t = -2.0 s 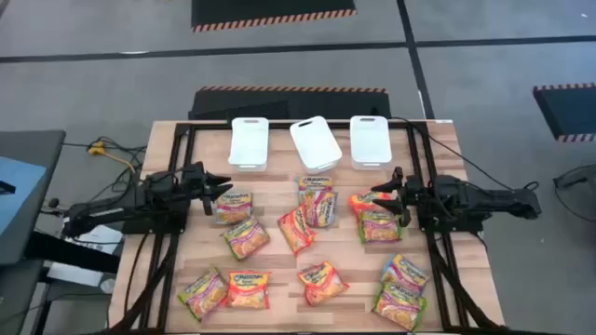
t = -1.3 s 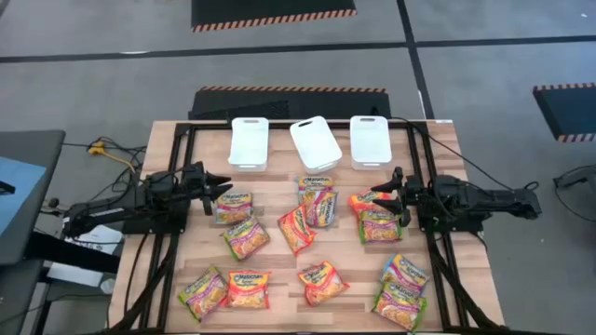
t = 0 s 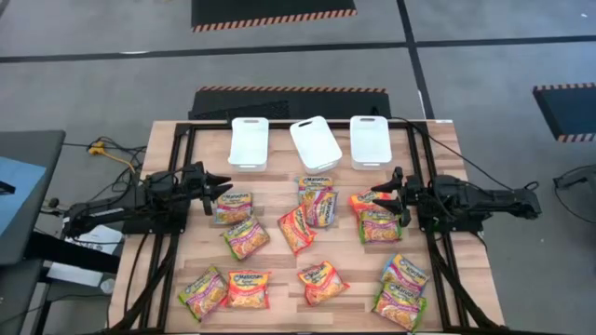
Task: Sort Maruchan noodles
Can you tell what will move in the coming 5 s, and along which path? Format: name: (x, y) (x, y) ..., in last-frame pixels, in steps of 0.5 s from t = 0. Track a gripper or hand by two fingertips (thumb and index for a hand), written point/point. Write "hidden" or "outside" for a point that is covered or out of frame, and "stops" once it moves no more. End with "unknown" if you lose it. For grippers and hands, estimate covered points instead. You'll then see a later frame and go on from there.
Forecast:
robot's left gripper: (232, 180)/(233, 185) (232, 180)/(233, 185) (232, 180)/(233, 185) (232, 181)/(233, 185) (232, 181)/(233, 185) (232, 181)/(233, 185) (231, 178)/(232, 181) (228, 169)/(229, 172) (222, 163)/(221, 167) (215, 155)/(215, 159) (226, 156)/(227, 160)
robot's right gripper: (371, 201)/(370, 189) (371, 201)/(370, 189) (371, 201)/(370, 189) (371, 201)/(370, 189) (372, 199)/(371, 188) (398, 176)/(393, 164) (436, 148)/(433, 136) (417, 135)/(420, 123) (397, 144)/(403, 134) (387, 168)/(393, 157) (377, 189)/(383, 178)

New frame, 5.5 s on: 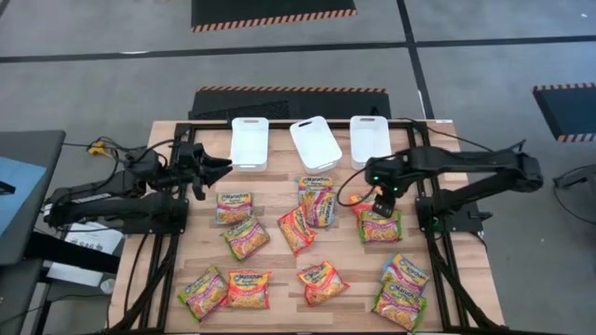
green and pink ramen packet: (380, 226) (380, 226) (380, 226) (381, 228) (380, 229) (381, 225) (376, 196) (369, 160) (366, 122) (372, 110) (371, 119)
robot's left gripper: (233, 162)/(233, 167) (233, 164)/(233, 169) (233, 164)/(233, 169) (233, 166)/(234, 171) (233, 166)/(234, 171) (233, 166)/(234, 171) (233, 165)/(234, 170) (232, 161)/(233, 166) (226, 148)/(229, 152) (222, 143)/(226, 147) (222, 142)/(226, 146)
robot's right gripper: (378, 206)/(383, 195) (377, 215)/(380, 204) (372, 218)/(375, 207) (372, 219)/(374, 211) (376, 216)/(376, 216) (377, 215)/(377, 215) (372, 194)/(372, 194) (369, 153)/(369, 153) (368, 110)/(368, 110) (373, 101)/(373, 101) (372, 110)/(372, 110)

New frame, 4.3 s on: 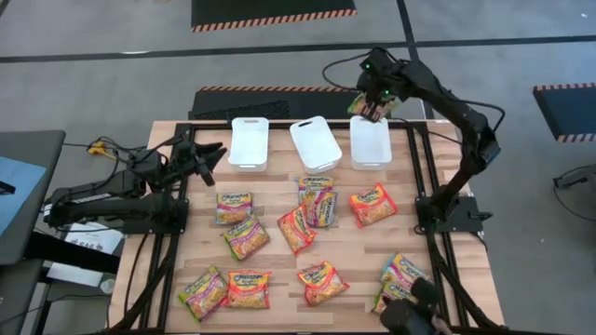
green and pink ramen packet: (372, 106) (372, 116) (371, 122) (371, 125) (373, 126) (374, 127) (374, 127) (374, 127) (374, 127) (375, 130) (375, 132)
human hand: (426, 326)/(435, 316) (415, 319)/(424, 309) (409, 315)/(419, 303) (404, 315)/(414, 302) outside outside outside outside outside (391, 326)/(399, 315) (396, 328)/(405, 318)
robot's right gripper: (374, 98)/(374, 98) (370, 109)/(370, 109) (371, 113)/(371, 113) (370, 116)/(371, 114) (368, 118)/(370, 111) (348, 124)/(351, 118) (349, 126)/(352, 120) (350, 130)/(353, 124) (354, 129)/(358, 123) stops

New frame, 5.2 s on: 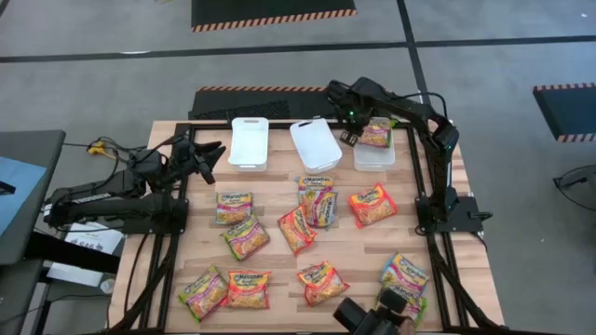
robot's left gripper: (222, 143)/(226, 147) (222, 143)/(226, 147) (221, 141)/(225, 145) (221, 141)/(225, 145) (220, 140)/(224, 144) (220, 140)/(224, 144) (220, 140)/(224, 144) (220, 140)/(224, 144) (220, 140)/(224, 144) (225, 151)/(229, 156) (233, 157)/(237, 166)
robot's right gripper: (362, 135)/(366, 128) (373, 140)/(376, 137) (372, 144)/(374, 142) (372, 141)/(373, 140) (371, 136)/(372, 135) (358, 140)/(359, 140) (363, 140)/(364, 139) (364, 139)/(365, 138) (359, 136)/(360, 135) (348, 147)/(353, 143) (334, 178)/(341, 170)

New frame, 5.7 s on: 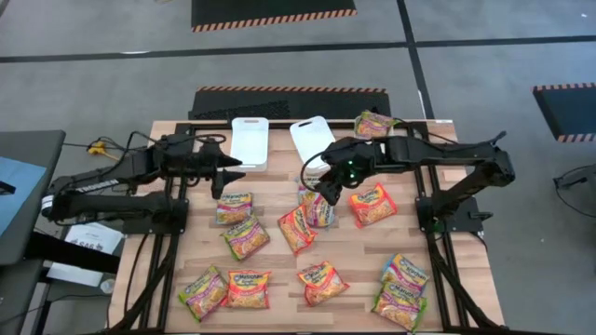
orange ramen packet: (248, 289) (248, 289) (248, 289) (248, 289) (248, 289) (248, 290) (248, 291) (248, 292) (252, 283) (260, 257) (268, 231)
robot's left gripper: (242, 164)/(245, 175) (233, 207)/(232, 216) (232, 234)/(231, 245) (247, 252)/(246, 263) (250, 267)/(250, 277) (253, 273)/(253, 282) (251, 276)/(251, 286) (254, 280)/(254, 285) (256, 280)/(256, 280) (266, 259)/(266, 259) (269, 223)/(269, 223)
robot's right gripper: (314, 188)/(319, 180) (312, 186)/(318, 178) (313, 187)/(318, 178) (313, 187)/(317, 177) (313, 187)/(317, 177) (313, 187)/(317, 177) (313, 187)/(317, 177) (313, 187)/(317, 177) (313, 186)/(317, 177) (310, 172)/(314, 163) (310, 160)/(315, 151)

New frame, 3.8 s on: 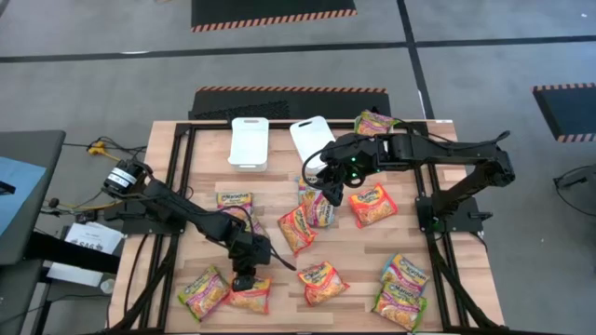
orange ramen packet: (249, 293) (257, 267) (265, 241) (272, 211) (277, 181) (280, 167) (280, 164) (279, 164) (278, 163) (297, 135) (311, 114)
robot's left gripper: (254, 282)/(254, 282) (262, 268)/(262, 268) (267, 238)/(267, 238) (271, 202)/(271, 202) (276, 173)/(276, 173) (275, 160)/(275, 160) (276, 159)/(276, 159) (276, 155)/(276, 156) (276, 145)/(277, 153) (266, 116)/(269, 124) (262, 110)/(267, 117)
robot's right gripper: (313, 187)/(317, 177) (311, 180)/(315, 170) (310, 164)/(314, 155) (308, 157)/(312, 147) (295, 155)/(300, 140) (286, 158)/(289, 144) (279, 165)/(282, 152) (281, 161)/(281, 160) (286, 159)/(286, 158) (305, 130)/(305, 130) (315, 112)/(315, 111)

